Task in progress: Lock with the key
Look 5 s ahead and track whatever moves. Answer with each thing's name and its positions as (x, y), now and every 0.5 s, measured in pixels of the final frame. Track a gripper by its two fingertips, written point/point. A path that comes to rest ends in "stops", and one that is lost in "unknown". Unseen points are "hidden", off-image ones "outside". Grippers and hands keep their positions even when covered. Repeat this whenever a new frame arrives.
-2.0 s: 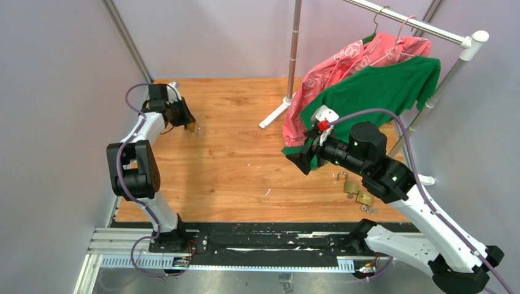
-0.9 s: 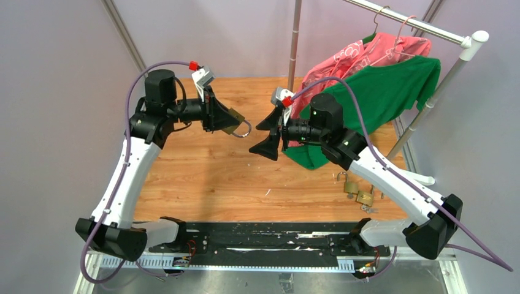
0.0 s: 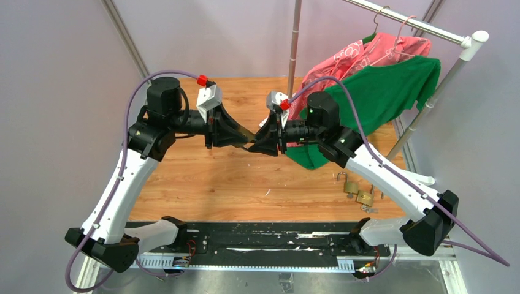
large brass padlock: (245, 138) (248, 140) (253, 140) (255, 144) (258, 148) stops
silver keys on ring: hidden hidden (237, 133) (240, 139) (243, 146) (243, 145) (244, 144) (245, 143) (245, 142) hidden hidden
robot's left gripper: (248, 136)/(248, 139) (250, 138)/(250, 142) (240, 124)/(242, 143) (242, 134)/(243, 144) (247, 141)/(248, 146) (247, 142)/(247, 142) (247, 140)/(247, 143) (242, 130)/(246, 142) (248, 135)/(250, 141) (248, 140)/(249, 142) (248, 141)/(248, 141)
robot's right gripper: (248, 148)/(249, 141) (252, 149)/(252, 148) (260, 151)/(261, 151) (265, 157)/(265, 156) stops

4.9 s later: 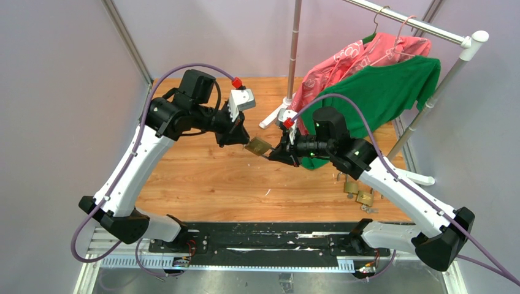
silver keys on ring: hidden (244, 146) (245, 147) (248, 150) (248, 154) (247, 157) (247, 157) (248, 157) (248, 156) (248, 153) (243, 146)
robot's left gripper: (248, 141)/(248, 141) (248, 140)/(249, 143) (249, 135)/(250, 141) (241, 145)/(240, 152) (248, 145)/(248, 151) (250, 147)/(250, 150) (250, 150)/(251, 151) (250, 150)/(250, 150) (250, 150)/(250, 151) (250, 147)/(250, 147) (242, 142)/(242, 142)

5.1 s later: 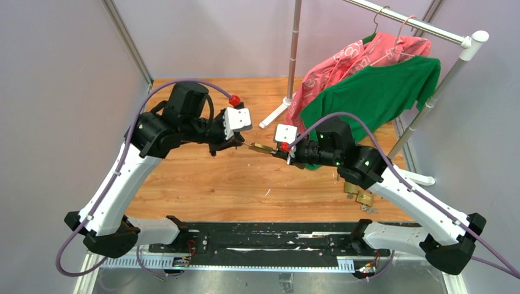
large brass padlock: (265, 149) (271, 153) (269, 157) (268, 158) (268, 158) (265, 154) (265, 149) (275, 154) (271, 157) (271, 157) (265, 159)
silver keys on ring: (242, 145) (249, 150) (246, 157) (245, 161) (245, 158) (241, 154) (232, 145) (221, 144) (224, 168) (223, 176) (223, 176)
robot's left gripper: (241, 142)/(241, 142) (223, 148)/(223, 148) (242, 145)/(241, 172) (252, 149)/(253, 158) (254, 156)/(254, 156) (248, 149)/(248, 149) (236, 141)/(236, 141) (221, 143)/(221, 143) (221, 161)/(221, 168) (229, 156)/(226, 172) (231, 162)/(225, 191)
robot's right gripper: (274, 152)/(274, 151) (281, 157)/(281, 156) (278, 161)/(278, 160) (277, 162)/(277, 161) (277, 162)/(277, 161) (274, 156)/(274, 156) (274, 152)/(274, 151) (284, 158)/(284, 157) (280, 160)/(280, 160) (280, 160)/(280, 160) (275, 159)/(275, 159)

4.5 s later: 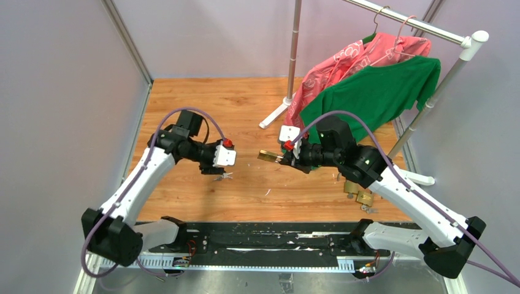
large brass padlock: (271, 157) (266, 159) (260, 162) (257, 164) (258, 167) (260, 170) stops
small brass padlock with key: (349, 185) (349, 185) (349, 185) (349, 185) (349, 185) (349, 185) (349, 185) (349, 185) (342, 184) (318, 181) (295, 162)
robot's left gripper: (229, 156)/(226, 172) (231, 162)/(225, 191) (229, 168)/(224, 198) (225, 153)/(233, 173) (230, 163)/(237, 181) (226, 169)/(236, 184) (221, 161)/(233, 175) (218, 158)/(232, 171) (218, 157)/(232, 170) (220, 158)/(234, 171) (238, 156)/(247, 180)
robot's right gripper: (280, 160)/(280, 160) (275, 159)/(275, 159) (261, 169)/(261, 169) (260, 170)/(262, 170) (267, 172)/(279, 169) (321, 163)/(333, 162) (346, 176)/(355, 177) (344, 177)/(352, 179) (342, 177)/(342, 177) (319, 175)/(319, 175) (298, 158)/(298, 158)

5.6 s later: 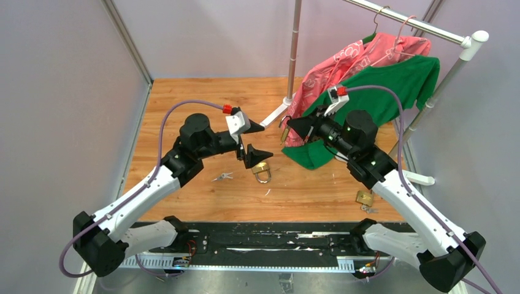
small brass padlock with key: (285, 131) (289, 124) (279, 124) (278, 122) (277, 122) (269, 157) (266, 172) stops
robot's left gripper: (264, 128)/(273, 152) (272, 127)/(283, 152) (277, 122)/(286, 137) (279, 122)/(284, 128) (279, 124)/(280, 127) (269, 159)/(269, 162) (265, 179)/(264, 181) (265, 179)/(264, 182) (263, 174)/(263, 176) stops
robot's right gripper: (289, 120)/(289, 120) (295, 113)/(295, 113) (284, 113)/(284, 113) (283, 113)/(283, 113) (282, 114)/(287, 113) (299, 148)/(313, 124) (276, 186)/(271, 165) (271, 176)/(269, 172) (276, 172)/(276, 171) (267, 180)/(274, 158) (263, 180)/(266, 165)

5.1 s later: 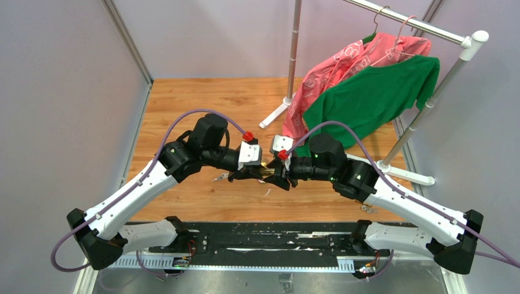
small brass padlock with key: (268, 171) (266, 168) (270, 159) (277, 152) (278, 148) (279, 146) (280, 147) (281, 147) (280, 145) (273, 149) (266, 154)
robot's left gripper: (264, 174)/(263, 176) (261, 174)/(261, 177) (259, 150)/(260, 172) (266, 133)/(267, 153) (274, 142)/(274, 151) (275, 146)/(275, 148) (277, 145)/(277, 151) (275, 142)/(276, 155) (275, 143)/(275, 147) (275, 138)/(275, 144) (276, 143)/(276, 147)
robot's right gripper: (263, 179)/(266, 167) (263, 173)/(263, 172) (273, 162)/(274, 160) (275, 153)/(276, 151) (275, 152)/(276, 149) (275, 149)/(276, 147) (279, 151)/(280, 148) (281, 150)/(282, 147) (278, 148)/(279, 146) (276, 144)/(276, 142) (278, 151)/(286, 134)

